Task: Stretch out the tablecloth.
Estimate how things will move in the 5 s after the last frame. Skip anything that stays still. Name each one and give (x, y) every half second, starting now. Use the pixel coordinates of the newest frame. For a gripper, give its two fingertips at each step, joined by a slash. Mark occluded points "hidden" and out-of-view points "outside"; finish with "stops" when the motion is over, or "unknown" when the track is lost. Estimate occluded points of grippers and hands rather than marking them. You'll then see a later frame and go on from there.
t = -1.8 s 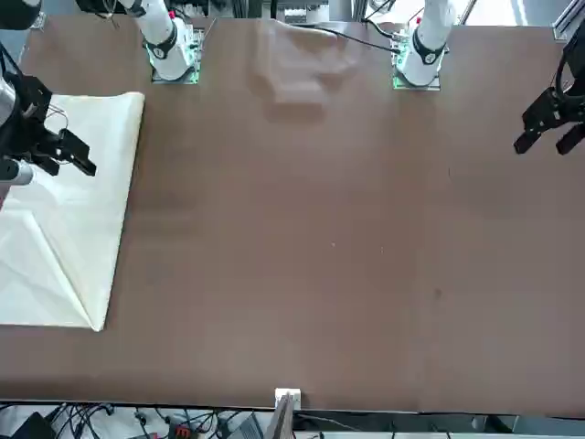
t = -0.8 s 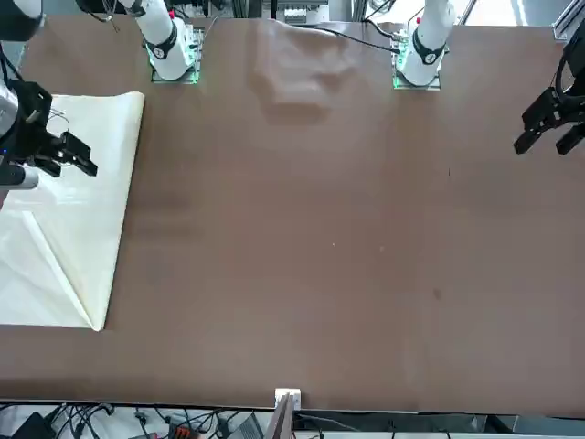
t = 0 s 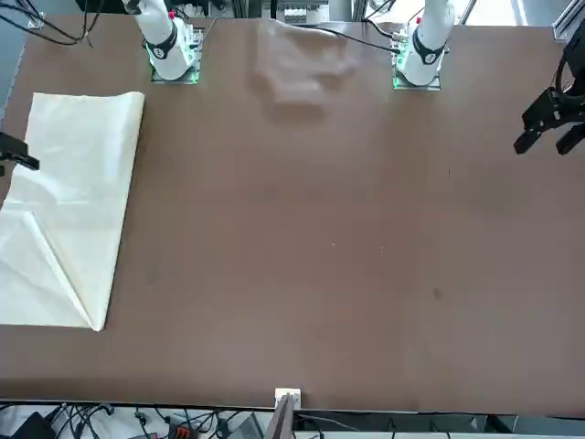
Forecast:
left gripper: (37, 167)/(3, 174) (19, 175)/(0, 175) (27, 194)/(5, 204) (35, 213)/(10, 232) (37, 213)/(13, 235) (36, 211)/(14, 233) (35, 215)/(16, 235) (34, 221)/(20, 237) (36, 226)/(25, 239) (43, 231)/(36, 240) (51, 235)/(46, 241)

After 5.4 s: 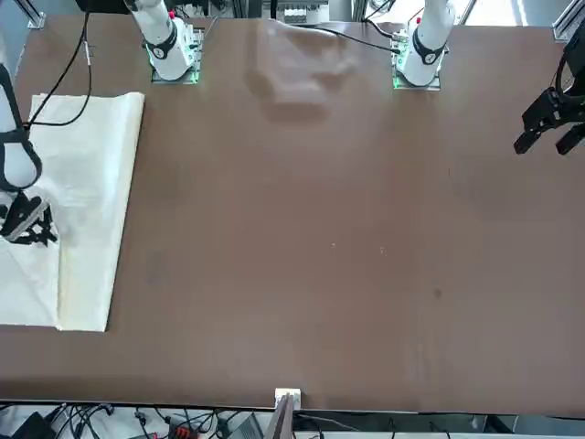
cream tablecloth: (66, 219) (67, 219) (72, 221) (79, 223) (85, 225) (87, 225) (90, 226) (94, 226) (99, 227) (104, 226) (109, 226)
left gripper: (57, 239)/(54, 241) (91, 242)/(88, 245) (122, 244)/(119, 248) (148, 249)/(145, 252) (169, 254)/(167, 258) (178, 262)/(176, 266) (185, 272)/(183, 276) (192, 280)/(191, 284) (200, 289)/(198, 292) (212, 295)/(210, 298) (219, 302)/(217, 306)

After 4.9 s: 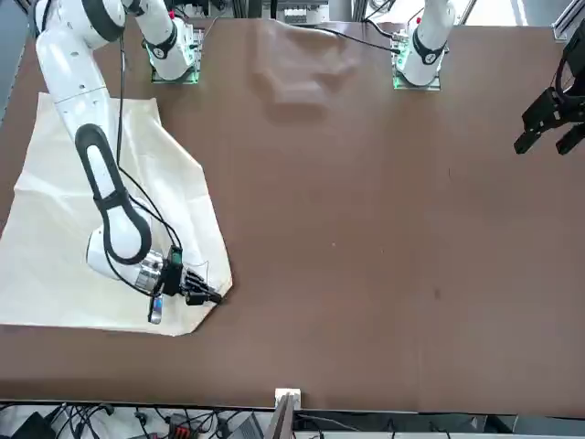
cream tablecloth: (109, 226) (108, 226) (109, 224) (109, 223) (110, 223) (111, 222) (113, 222) (118, 220) (122, 219) stops
left gripper: (221, 298)/(219, 302) (211, 314)/(208, 317) (207, 319)/(205, 323) (205, 323)/(202, 326) (203, 327)/(200, 330) (202, 329)/(200, 332) (209, 326)/(206, 330) (222, 323)/(219, 327) (231, 321)/(229, 325) (230, 323)/(228, 327) (229, 326)/(226, 329)

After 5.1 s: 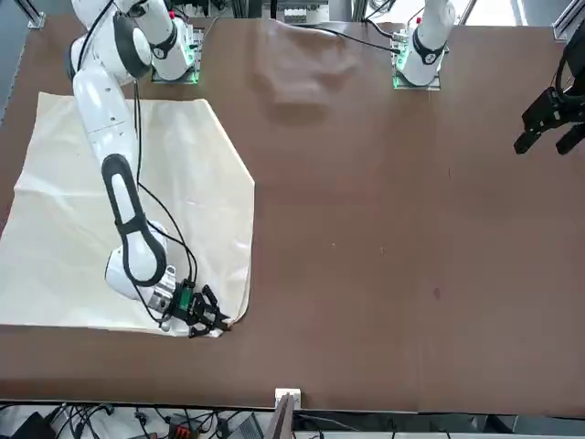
left gripper: (229, 327)/(226, 330) (225, 322)/(218, 338) (221, 318)/(211, 346) (210, 319)/(203, 352) (201, 311)/(202, 334) (213, 282)/(212, 286) (238, 240)/(238, 248) (250, 207)/(245, 217) (256, 182)/(244, 193) (253, 174)/(241, 186) (250, 166)/(237, 179)

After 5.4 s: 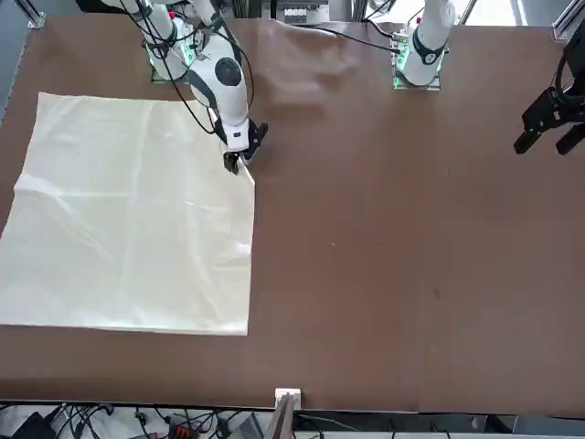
cream tablecloth: (130, 219) (130, 219) (130, 219) (128, 221) (123, 225) (119, 229) stops
left gripper: (248, 160)/(235, 174) (243, 162)/(231, 175) (239, 166)/(232, 174) (231, 176)/(227, 180) (217, 189)/(214, 193) (204, 203)/(200, 207) (186, 224)/(179, 230) (182, 233)/(170, 242) (198, 211)/(184, 220) (225, 174)/(209, 179) (229, 166)/(207, 168)

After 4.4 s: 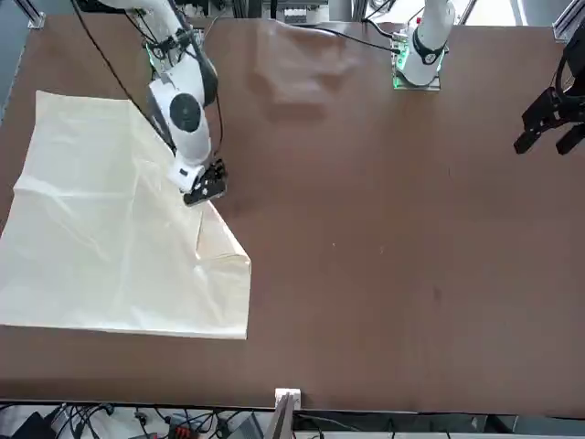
left gripper: (223, 177)/(209, 183) (230, 164)/(209, 166) (225, 171)/(202, 174) (222, 177)/(200, 180) (219, 183)/(198, 187) (215, 187)/(200, 190) (208, 187)/(203, 189) (207, 186)/(203, 188) (216, 180)/(212, 182) (225, 175)/(221, 177) (229, 172)/(226, 174)

